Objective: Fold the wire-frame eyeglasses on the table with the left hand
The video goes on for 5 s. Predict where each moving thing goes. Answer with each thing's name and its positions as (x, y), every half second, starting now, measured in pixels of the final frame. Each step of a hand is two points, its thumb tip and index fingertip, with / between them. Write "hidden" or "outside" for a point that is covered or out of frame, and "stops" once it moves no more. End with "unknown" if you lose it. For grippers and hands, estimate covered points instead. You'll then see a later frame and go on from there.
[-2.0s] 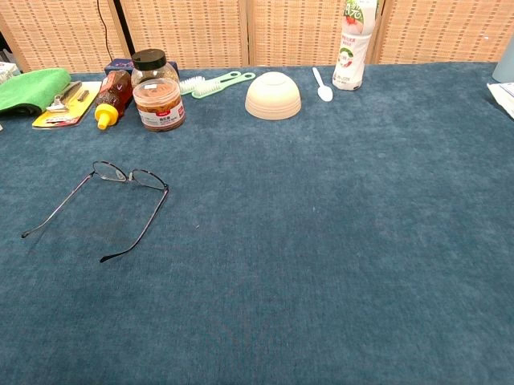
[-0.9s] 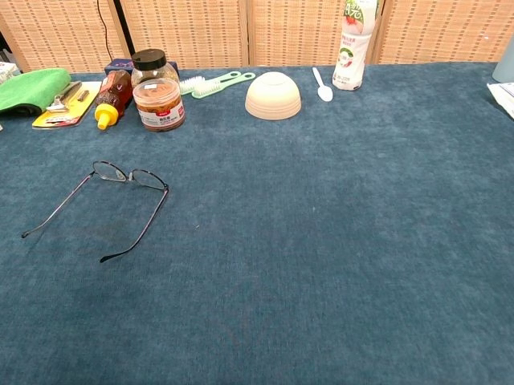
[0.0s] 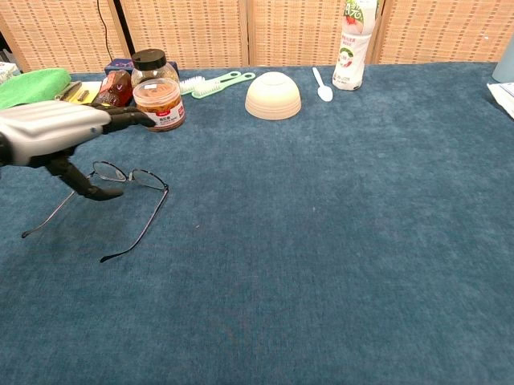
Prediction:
wire-frame eyeglasses: (108, 201) (108, 201) (109, 200) (144, 188) (145, 188) (145, 188) (145, 188) (145, 188) (145, 188) (148, 188) (153, 187)
left hand: (123, 192)/(155, 124) (151, 192)/(179, 132) (159, 182)/(182, 124) (188, 163)/(203, 105) (191, 145)/(202, 87) (118, 172)/(158, 122) (88, 191)/(136, 145) (84, 204)/(133, 156) (89, 213)/(137, 165) (100, 212)/(147, 164) (108, 212)/(154, 164)

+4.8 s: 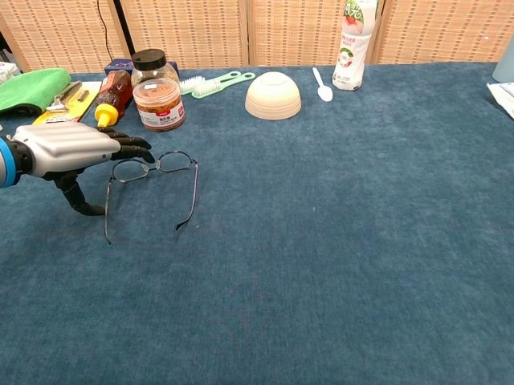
wire-frame eyeglasses: (152, 187) (154, 188) (151, 194) (135, 207) (128, 220) (123, 229) (123, 229) (122, 233) (114, 234) (111, 222) (124, 216)
left hand: (107, 212)/(153, 162) (110, 213)/(154, 167) (107, 218)/(151, 175) (97, 223)/(133, 187) (93, 227)/(124, 198) (89, 225)/(123, 192) (75, 219)/(133, 161) (70, 223)/(130, 160) (106, 205)/(159, 147) (145, 180)/(190, 123) (145, 176)/(186, 115)

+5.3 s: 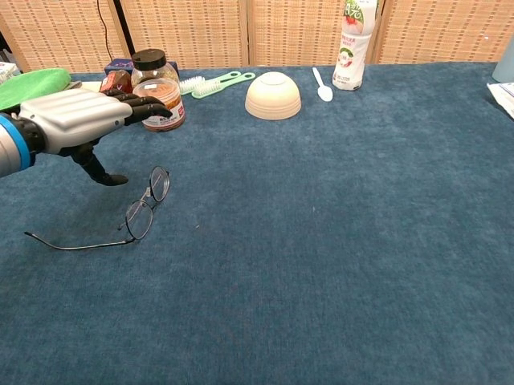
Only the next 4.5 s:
wire-frame eyeglasses: (124, 216) (124, 216) (124, 216) (124, 216) (124, 214) (127, 210) (127, 209) (133, 211) (137, 220) (138, 225)
left hand: (128, 180)/(171, 115) (86, 228)/(161, 159) (84, 243)/(158, 184) (90, 251)/(161, 193) (99, 251)/(161, 197) (105, 246)/(153, 205) (110, 242)/(149, 209) (121, 239)/(144, 214) (121, 237)/(144, 211) (90, 217)/(133, 154)

